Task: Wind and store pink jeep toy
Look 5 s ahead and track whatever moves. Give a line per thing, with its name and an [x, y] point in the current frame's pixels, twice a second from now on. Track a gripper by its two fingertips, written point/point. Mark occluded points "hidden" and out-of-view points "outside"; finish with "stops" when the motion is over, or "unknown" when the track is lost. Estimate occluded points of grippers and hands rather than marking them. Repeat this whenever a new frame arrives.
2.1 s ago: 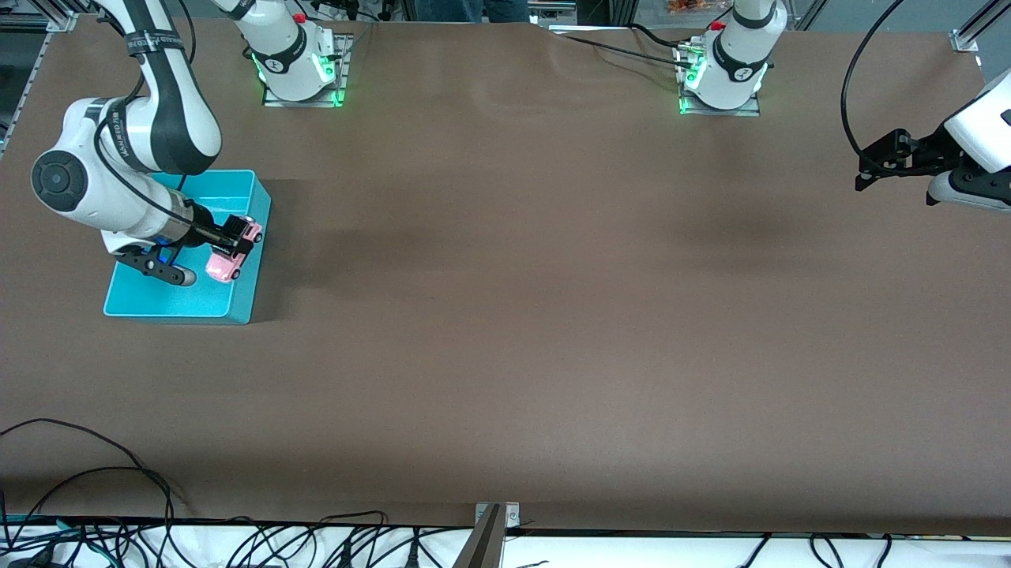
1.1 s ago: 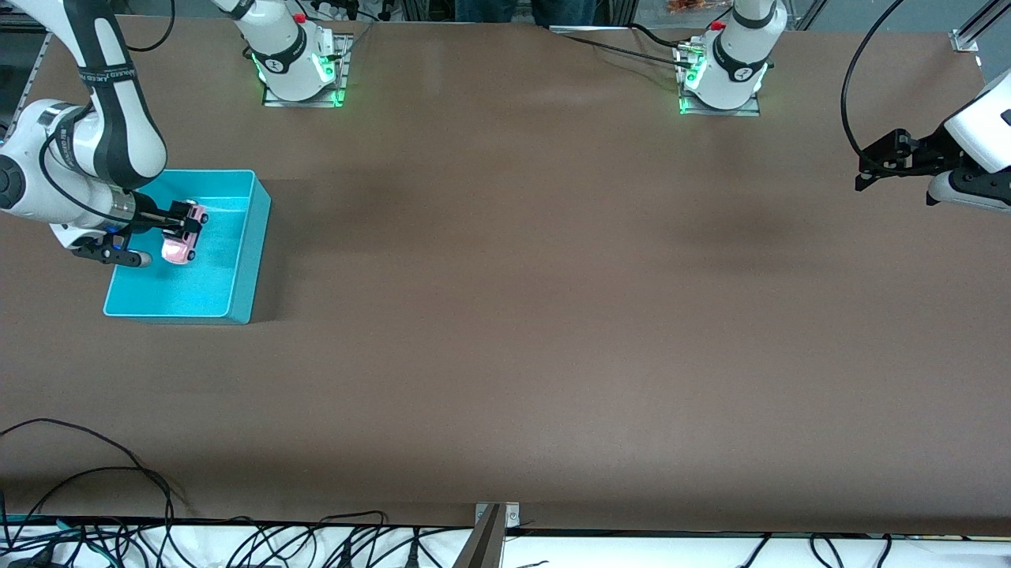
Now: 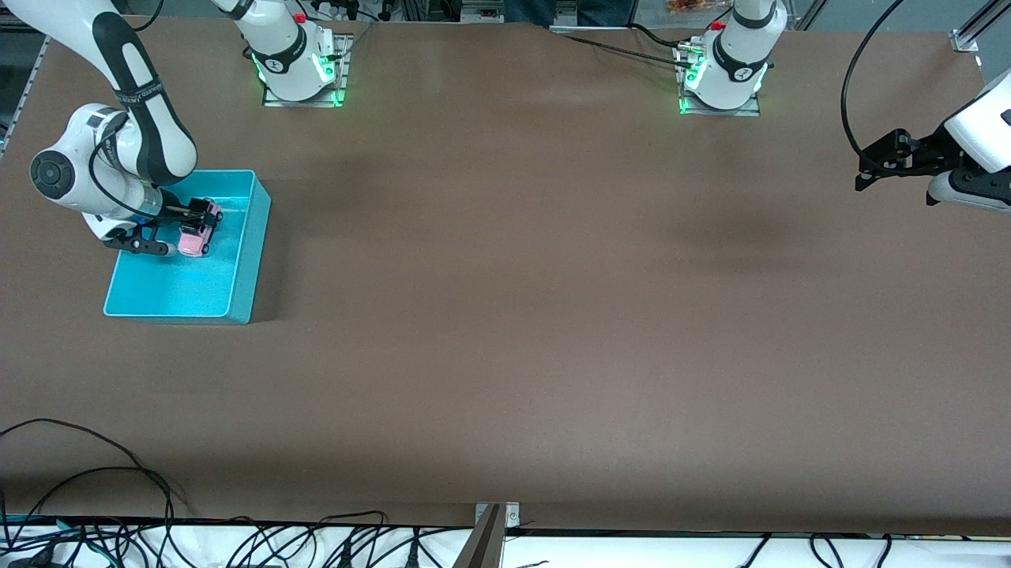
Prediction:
robot's right gripper: [190, 220]/[211, 224] [183, 218]/[219, 224] [177, 213]/[215, 219] [148, 206]/[189, 211] [127, 203]/[169, 209] [84, 193]/[131, 197] [47, 166]/[103, 165] [67, 174]/[128, 174] [46, 188]/[113, 183] [29, 182]/[97, 178] [27, 182]/[96, 178]

